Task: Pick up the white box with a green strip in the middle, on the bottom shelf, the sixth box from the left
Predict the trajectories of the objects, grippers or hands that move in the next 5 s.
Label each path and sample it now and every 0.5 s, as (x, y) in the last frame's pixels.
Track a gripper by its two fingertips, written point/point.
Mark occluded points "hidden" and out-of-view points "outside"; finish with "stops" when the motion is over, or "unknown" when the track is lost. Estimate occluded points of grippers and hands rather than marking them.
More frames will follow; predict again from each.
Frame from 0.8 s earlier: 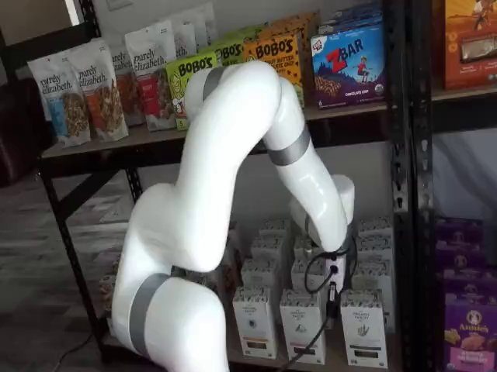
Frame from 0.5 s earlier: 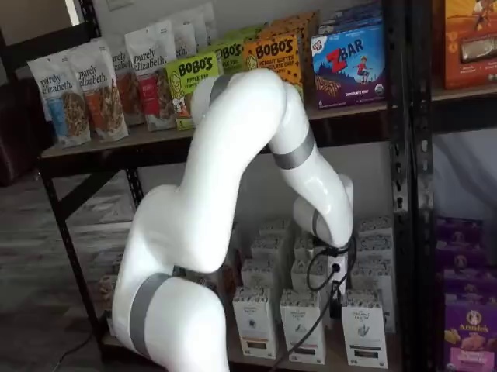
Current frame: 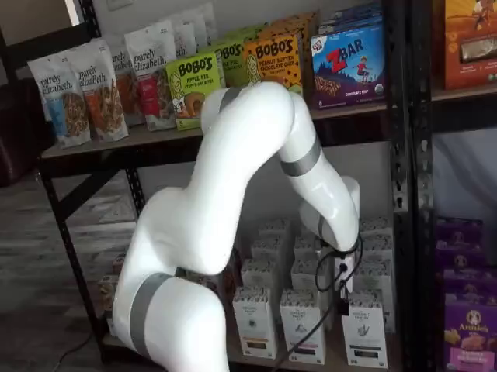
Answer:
white box with green strip: (364, 329) (364, 329) (364, 329) (364, 329) (364, 329) (364, 329) (365, 329) (363, 333) (354, 345) (335, 349) (315, 343)
gripper: (343, 310)/(345, 282) (352, 310)/(352, 283) (358, 313)/(358, 288) (361, 315)/(360, 290) (363, 313)/(363, 293) (362, 314)/(362, 294) (362, 310)/(362, 295) (361, 315)/(361, 299) (352, 327)/(352, 311) (332, 331)/(333, 313) (307, 323)/(309, 304)

